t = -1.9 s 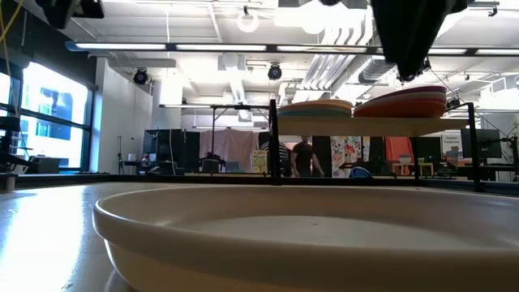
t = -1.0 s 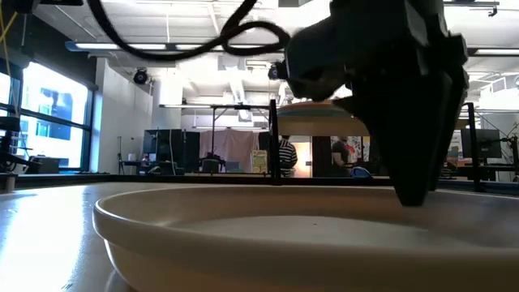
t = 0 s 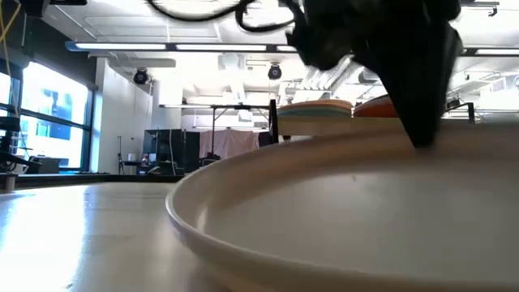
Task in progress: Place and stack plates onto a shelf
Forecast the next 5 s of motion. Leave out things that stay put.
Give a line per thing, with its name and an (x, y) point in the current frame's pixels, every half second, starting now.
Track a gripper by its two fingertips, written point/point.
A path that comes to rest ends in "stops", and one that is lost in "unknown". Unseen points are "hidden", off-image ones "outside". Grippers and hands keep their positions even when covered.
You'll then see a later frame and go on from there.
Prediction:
beige plate: (384, 216) (345, 119) (307, 55) (308, 55) (311, 77) (313, 98) (314, 99) (315, 100) stops
robot's left gripper: (31, 13)/outside (46, 18)/outside (89, 33)/(81, 21) (115, 47)/(112, 38) (138, 62)/(139, 56) (146, 70)/(150, 65) (146, 70)/(150, 65) (146, 70)/(150, 65) (146, 70)/(150, 65) (156, 67)/(160, 61) (158, 70)/(163, 65)
robot's right gripper: (428, 150)/(428, 150) (370, 81)/(370, 81) (343, 45)/(343, 45) (341, 51)/(341, 51) (339, 72)/(339, 72) (342, 96)/(342, 96) (344, 102)/(344, 102) (340, 102)/(342, 103) (345, 101)/(351, 105) (350, 86)/(355, 90) (351, 89)/(356, 91)

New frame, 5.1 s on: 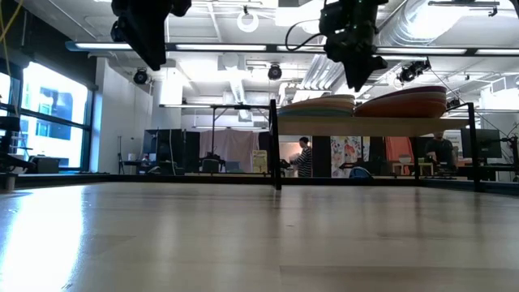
robot's left gripper: (158, 70)/(163, 65) (159, 71)/(163, 66) (158, 71)/(163, 66) (159, 71)/(163, 66) (159, 71)/(163, 66) (158, 71)/(163, 66) (137, 84)/(140, 80) (150, 53)/(152, 44) (148, 48)/(148, 39) (138, 78)/(138, 70) (136, 104)/(136, 100)
robot's right gripper: (351, 90)/(356, 92) (348, 91)/(353, 94) (347, 97)/(351, 99) (342, 99)/(347, 101) (344, 103)/(349, 105) (348, 97)/(353, 99) (348, 30)/(350, 34) outside (391, 19)/(388, 27) (388, 74)/(386, 81) (389, 112)/(389, 118)

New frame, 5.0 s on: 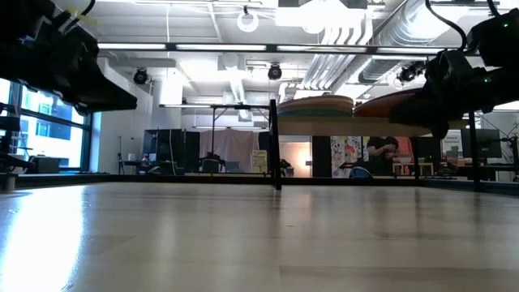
robot's left gripper: (136, 104)/(136, 100) (135, 107)/(136, 103) (129, 103)/(122, 99) (134, 105)/(130, 103) stops
robot's right gripper: (389, 112)/(389, 118) (390, 113)/(389, 118) (390, 113)/(389, 118) (397, 81)/(394, 88) (403, 71)/(399, 78) stops

